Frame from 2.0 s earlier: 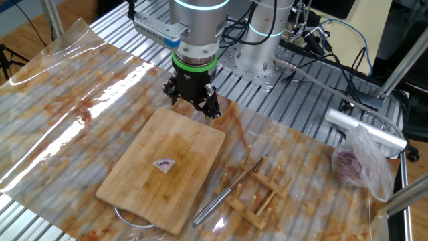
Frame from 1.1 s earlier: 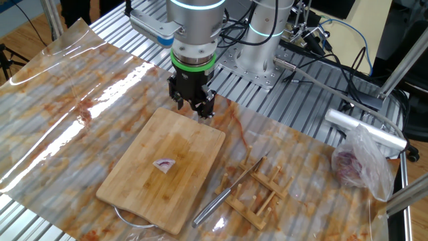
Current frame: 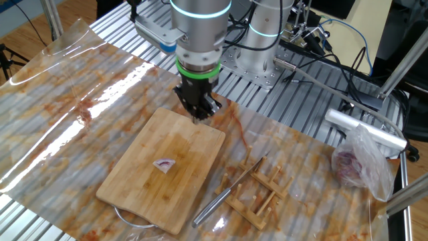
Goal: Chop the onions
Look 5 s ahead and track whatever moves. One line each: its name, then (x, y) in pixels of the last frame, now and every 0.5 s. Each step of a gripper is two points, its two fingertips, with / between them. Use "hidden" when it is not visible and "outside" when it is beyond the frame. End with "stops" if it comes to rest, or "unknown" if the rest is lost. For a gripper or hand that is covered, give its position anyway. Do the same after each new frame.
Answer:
gripper: (196, 121)/(196, 121) (207, 132)/(207, 132) (219, 142)/(219, 142) (228, 153)/(228, 153) (231, 159)/(231, 159) (231, 159)/(231, 159) (231, 159)/(231, 159) (231, 159)/(231, 159) (244, 165)/(240, 160) (252, 175)/(242, 164) (252, 183)/(242, 172)

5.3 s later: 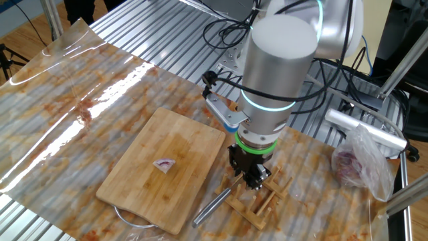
gripper: (249, 187)/(240, 176) (244, 190)/(234, 179) (244, 192)/(234, 182) (244, 193)/(234, 183) (245, 193)/(235, 182) (248, 190)/(237, 180) (247, 194)/(237, 184) stops

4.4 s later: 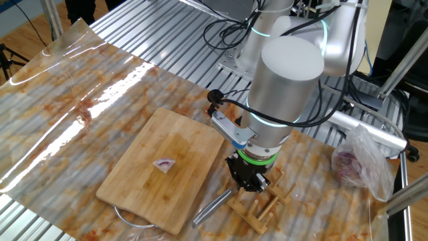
steel cleaver: (233, 190) (233, 190) (233, 190) (233, 187) (234, 179) (232, 168) (224, 161) (192, 167) (172, 168) (166, 167) (167, 166)
gripper: (244, 192)/(238, 186) (244, 192)/(238, 186) (244, 192)/(238, 186) (244, 192)/(238, 186) (244, 173)/(244, 173) (244, 170)/(243, 170) (232, 159)/(232, 159) (204, 163)/(203, 163) (184, 161)/(183, 161) (180, 161)/(180, 161) (180, 162)/(179, 162)

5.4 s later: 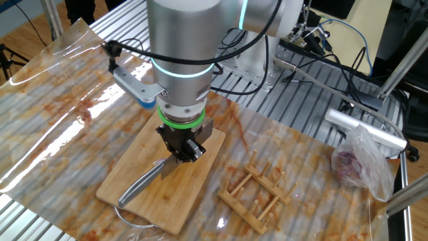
steel cleaver: (167, 165) (165, 162) (157, 155) (155, 155) (158, 160) (162, 165) (162, 166) (162, 166) (160, 163) (156, 157) (156, 160)
gripper: (180, 162)/(179, 162) (178, 159)/(178, 159) (168, 149)/(168, 149) (166, 153)/(166, 152) (167, 157)/(167, 157) (174, 165)/(173, 165) (174, 170)/(174, 170) (174, 170)/(173, 170) (171, 158)/(171, 158) (167, 155)/(167, 155) (166, 156)/(166, 156)

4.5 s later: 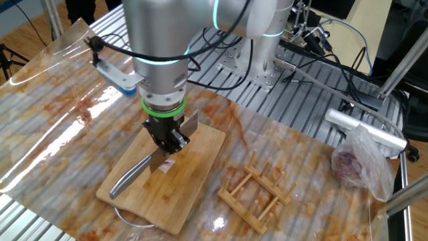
steel cleaver: (156, 157) (156, 160) (156, 163) (157, 167) (157, 167) (158, 166) (158, 164) (156, 161) (155, 159) (155, 163) (155, 165)
gripper: (167, 155)/(167, 155) (166, 156)/(166, 156) (167, 159)/(167, 159) (168, 165)/(168, 164) (168, 164)/(168, 164) (170, 166)/(169, 166) (169, 163)/(169, 162) (168, 156)/(168, 156) (165, 154)/(165, 154) (166, 161)/(166, 160) (167, 165)/(167, 164)

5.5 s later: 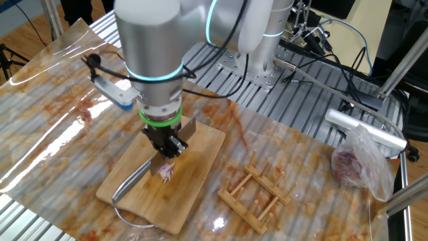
steel cleaver: (155, 162) (151, 157) (151, 159) (152, 164) (153, 164) (152, 161) (150, 156) (152, 160) (152, 160) (151, 158) (148, 154)
gripper: (167, 158)/(167, 157) (162, 153)/(162, 153) (163, 158)/(162, 157) (164, 163)/(163, 163) (164, 162)/(164, 162) (161, 155)/(161, 155) (160, 152)/(159, 152) (163, 158)/(163, 158) (163, 159)/(163, 159) (163, 153)/(163, 153) (158, 149)/(158, 149)

